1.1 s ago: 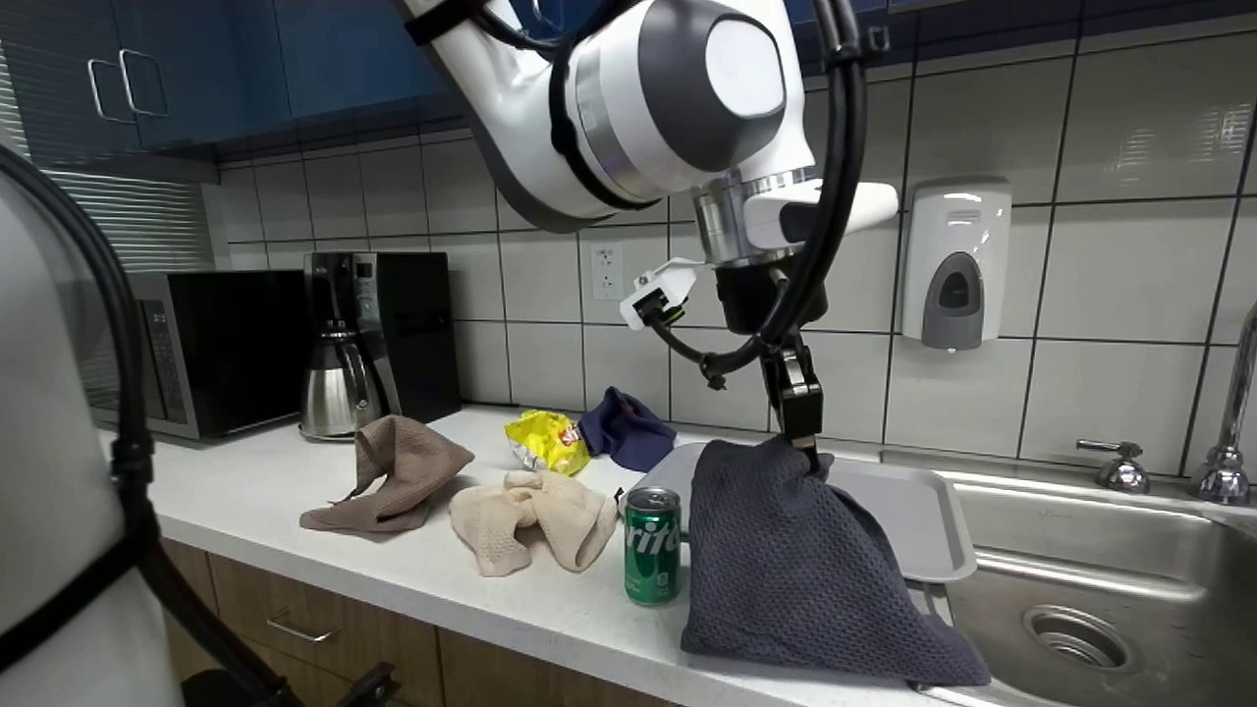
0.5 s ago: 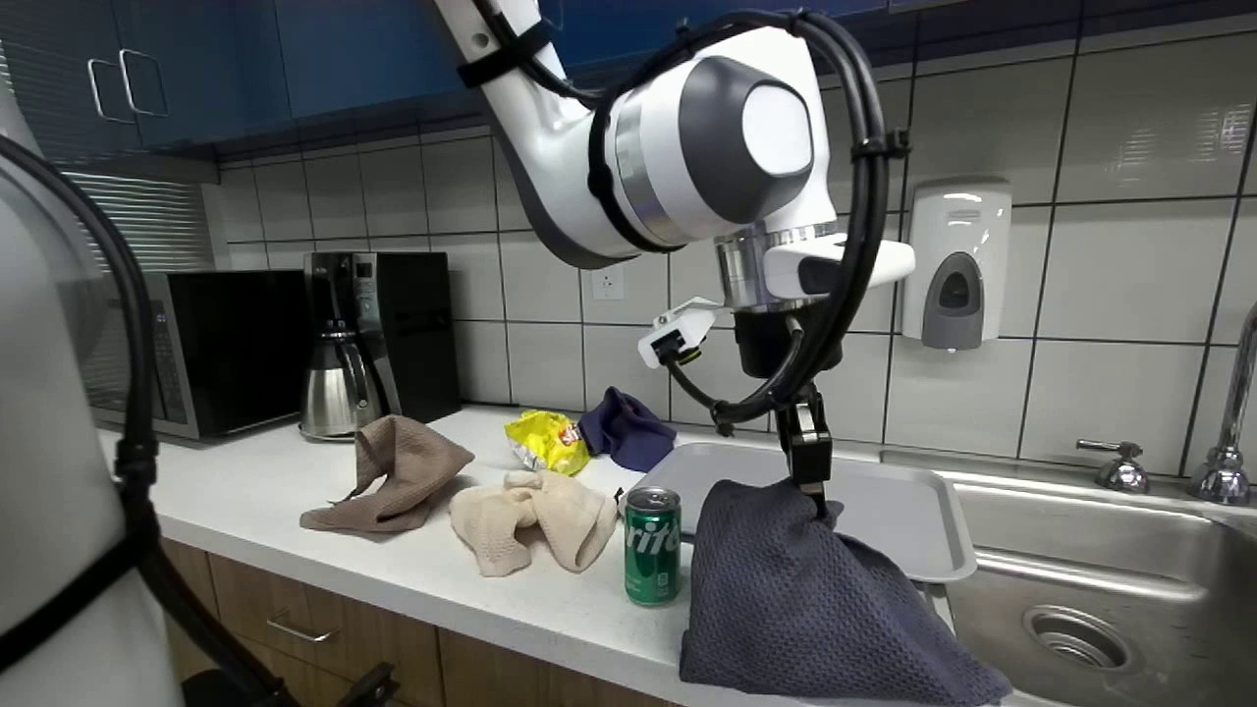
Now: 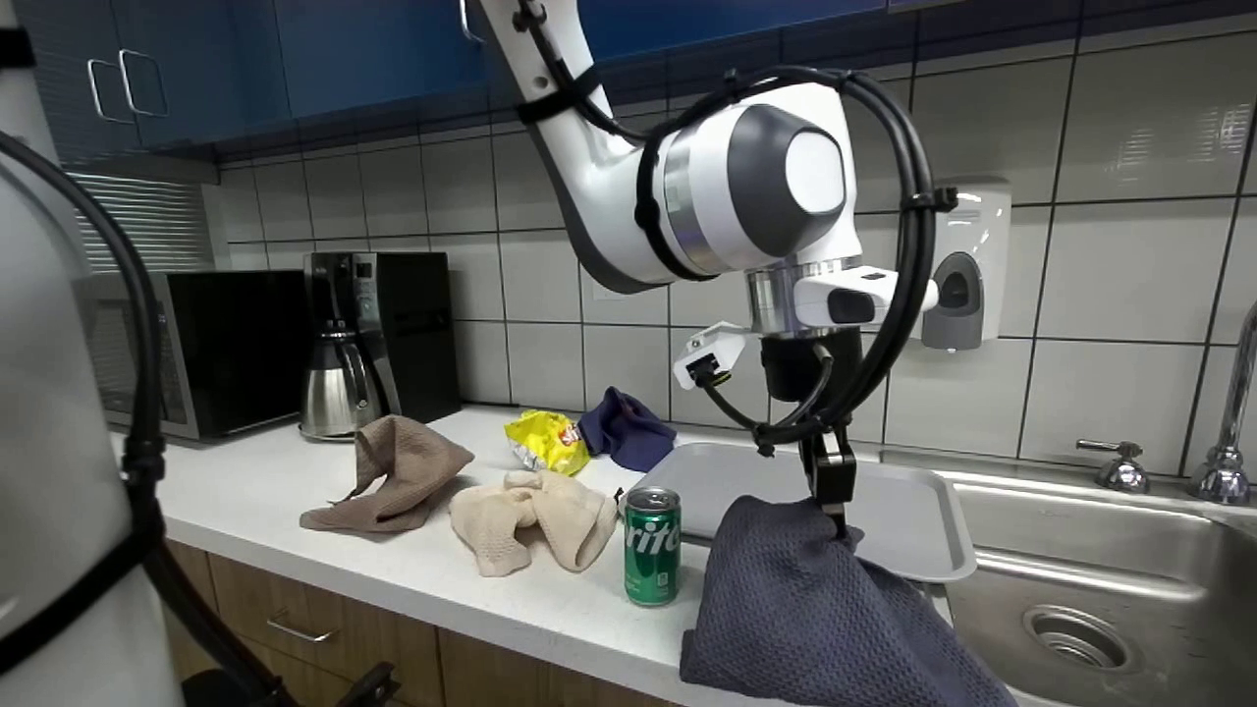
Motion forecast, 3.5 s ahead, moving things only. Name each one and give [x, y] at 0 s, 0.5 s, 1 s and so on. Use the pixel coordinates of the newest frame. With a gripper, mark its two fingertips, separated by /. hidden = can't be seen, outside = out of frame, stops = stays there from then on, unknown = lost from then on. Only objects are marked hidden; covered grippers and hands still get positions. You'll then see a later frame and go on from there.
gripper: [834, 538]/[833, 536] [838, 553]/[837, 551] [836, 556]/[825, 537] [843, 549]/[820, 509] [833, 515]/[809, 478] [805, 465]/[777, 433] [755, 433]/[727, 405] [709, 418]/[680, 393]

